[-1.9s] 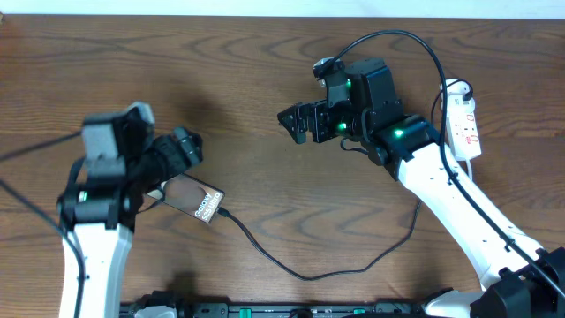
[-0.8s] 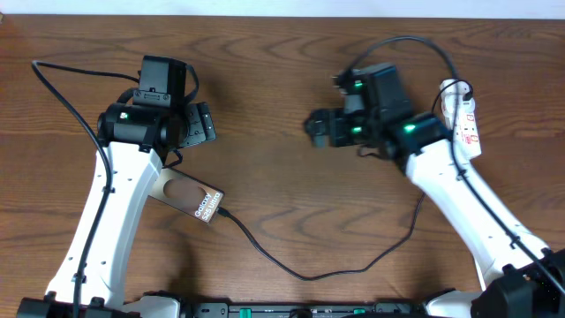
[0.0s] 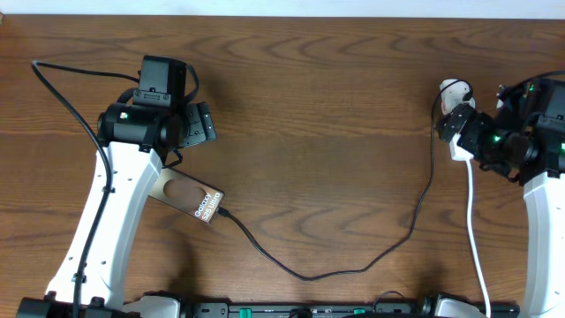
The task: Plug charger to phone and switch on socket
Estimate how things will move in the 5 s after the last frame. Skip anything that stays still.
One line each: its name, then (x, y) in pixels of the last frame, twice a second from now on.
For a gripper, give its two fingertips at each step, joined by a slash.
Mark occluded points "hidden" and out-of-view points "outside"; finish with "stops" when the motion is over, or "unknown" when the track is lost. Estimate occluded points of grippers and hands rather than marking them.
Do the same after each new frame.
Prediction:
robot's right gripper: (438, 121)/(476, 144) (459, 114)/(495, 133) (479, 96)/(512, 111) (467, 96)/(494, 107) (457, 97)/(483, 108) (450, 98)/(478, 110) (447, 100)/(474, 113) (446, 105)/(474, 117) (446, 105)/(474, 118) (440, 102)/(468, 114) (440, 104)/(468, 118)

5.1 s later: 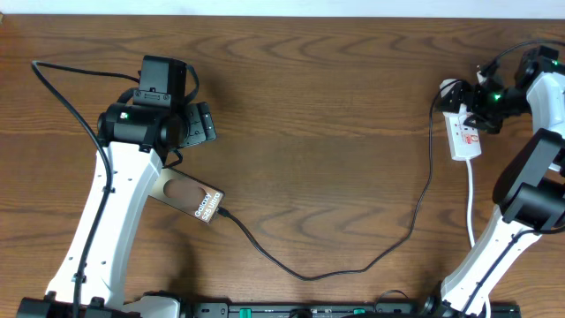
robot's left gripper: (161, 134)/(203, 124) (161, 134)/(203, 124) (161, 134)/(203, 124) (161, 134)/(203, 124) (161, 134)/(203, 124) (158, 131)/(201, 120) (153, 142)/(193, 135) (129, 158)/(169, 149) (130, 172)/(169, 164) (142, 185)/(179, 176) (143, 183)/(185, 179)
robot's right gripper: (438, 107)/(465, 123) (470, 93)/(504, 114) (509, 64)/(561, 83) (512, 65)/outside stops

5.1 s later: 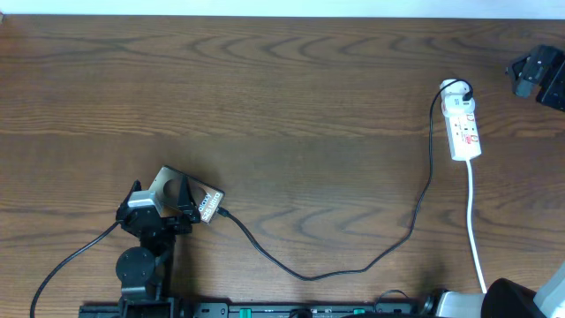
robot's right gripper: (512, 65)/outside (512, 65)/outside (512, 65)/outside (512, 65)/outside (481, 50)/(536, 59) (422, 108)/(472, 106) (411, 158)/(459, 154) (409, 177)/(457, 174) (408, 182)/(458, 179) stops

